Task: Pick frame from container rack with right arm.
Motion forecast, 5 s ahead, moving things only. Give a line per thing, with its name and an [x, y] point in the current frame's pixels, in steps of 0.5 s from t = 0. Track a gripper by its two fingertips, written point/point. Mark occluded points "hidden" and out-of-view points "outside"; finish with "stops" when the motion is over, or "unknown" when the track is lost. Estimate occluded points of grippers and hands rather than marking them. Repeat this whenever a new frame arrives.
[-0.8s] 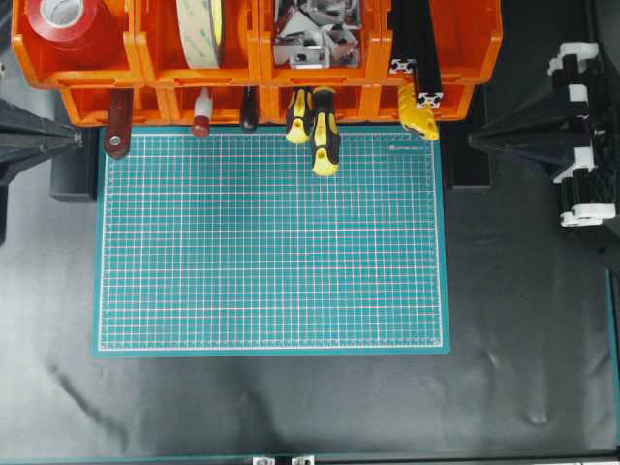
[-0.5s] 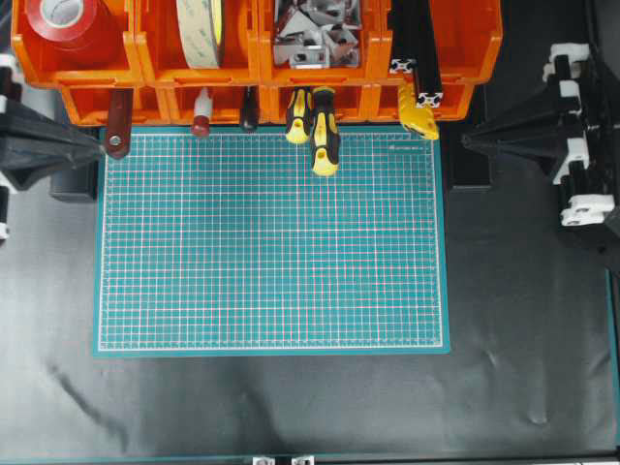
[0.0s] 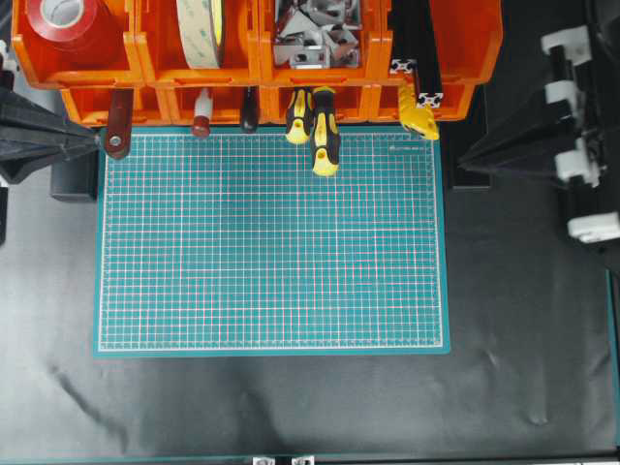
black aluminium extrusion frame: [423, 41] [423, 41] [423, 41] [423, 41] [423, 41] [423, 40] [425, 40] [433, 58] [421, 132] [369, 275] [321, 308]
robot's left gripper: [83, 119]/[82, 128] [77, 118]/[76, 127] [75, 128]/[74, 137] [75, 128]/[74, 136] [77, 128]/[75, 136] [76, 122]/[76, 131] [76, 122]/[75, 130] [76, 122]/[75, 131] [69, 121]/[67, 130] [65, 119]/[64, 127] [62, 114]/[61, 122]
robot's right gripper: [467, 166]/[466, 154] [461, 142]/[462, 130] [460, 136]/[463, 127] [443, 161]/[455, 113] [423, 122]/[439, 76] [411, 104]/[425, 57] [415, 92]/[421, 71] [438, 110]/[442, 91] [421, 251]/[432, 235] [391, 377]/[384, 371] [361, 349]/[346, 345]

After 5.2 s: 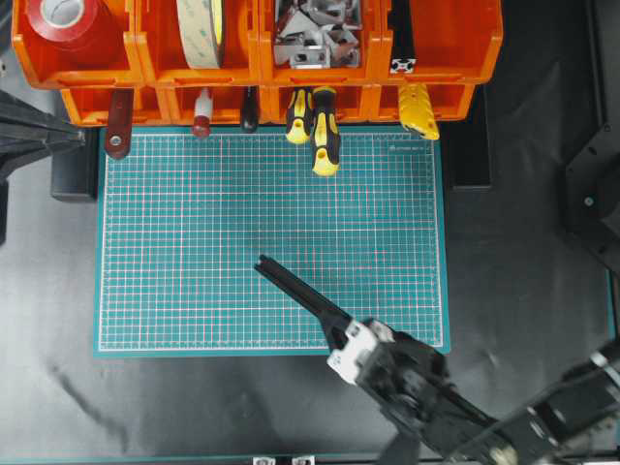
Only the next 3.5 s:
black aluminium extrusion frame: [304, 294] [267, 247] [265, 244] [268, 245] [272, 246] [283, 251] stops
robot's right gripper: [339, 329]/[322, 324] [295, 277]/[278, 269] [289, 268]/[272, 259] [296, 279]/[280, 267] [313, 289]/[277, 263] [343, 308]/[307, 272] [345, 323]/[321, 271] [352, 307]/[350, 236]

